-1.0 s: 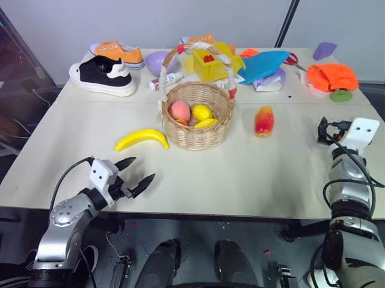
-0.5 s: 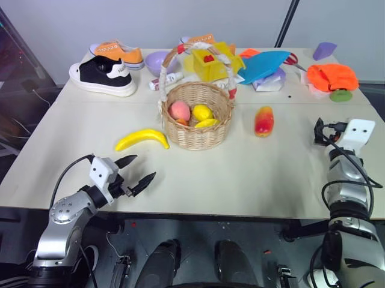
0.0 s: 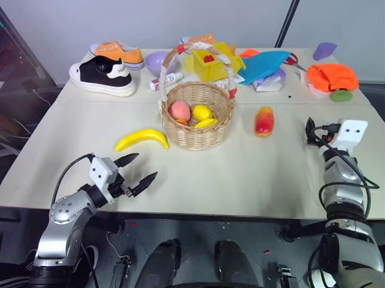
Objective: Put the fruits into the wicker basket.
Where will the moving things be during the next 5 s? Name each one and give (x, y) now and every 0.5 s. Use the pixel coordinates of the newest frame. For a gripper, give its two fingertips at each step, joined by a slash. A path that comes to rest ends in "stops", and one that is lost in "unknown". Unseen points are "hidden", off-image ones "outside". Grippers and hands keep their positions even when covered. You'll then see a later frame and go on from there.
red and yellow mango: (264, 121) (264, 121) (264, 121) (265, 120) (267, 119) (239, 118) (204, 105) (196, 107) (192, 115) stops
left gripper: (139, 154)/(158, 172) (134, 147)/(153, 167) (161, 133)/(176, 159) (164, 131)/(179, 155) (165, 130)/(182, 153) (157, 130)/(174, 152) (153, 132)/(171, 153) (142, 130)/(161, 148) (118, 119)/(138, 133) (133, 131)/(148, 148) (137, 137)/(146, 144)
right gripper: (310, 117)/(336, 123) (291, 128)/(318, 125) (255, 111)/(282, 96) (256, 118)/(275, 102) (259, 122)/(271, 106) (232, 127)/(248, 111) (196, 114)/(217, 98) (197, 122)/(215, 101) (221, 160)/(230, 128) (217, 153)/(228, 121) (218, 149)/(230, 118)

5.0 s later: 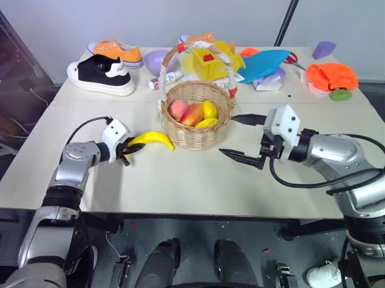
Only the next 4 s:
red and yellow mango: (192, 115) (194, 115) (196, 115) (194, 115) (194, 116) (188, 106) (269, 107) (327, 124) (327, 126)
yellow banana: (149, 139) (172, 114) (195, 90) (197, 98) (195, 97) (196, 93) (275, 94) (335, 112) (335, 114)
wicker basket: (197, 109) (199, 109) (202, 109) (200, 108) (199, 109) (195, 104) (278, 103) (330, 118) (330, 121)
left gripper: (137, 137)/(146, 144) (159, 113)/(169, 120) (180, 88)/(192, 97) (157, 98)/(178, 112) (117, 130)/(139, 146) (110, 134)/(134, 150) (134, 122)/(153, 139) (173, 124)/(185, 145) (168, 127)/(182, 146)
right gripper: (218, 149)/(230, 118) (221, 144)/(233, 114) (223, 139)/(237, 110) (220, 122)/(238, 99) (216, 100)/(238, 87) (223, 88)/(233, 88) (312, 90)/(322, 89) (374, 113)/(383, 117) (353, 127)/(384, 130)

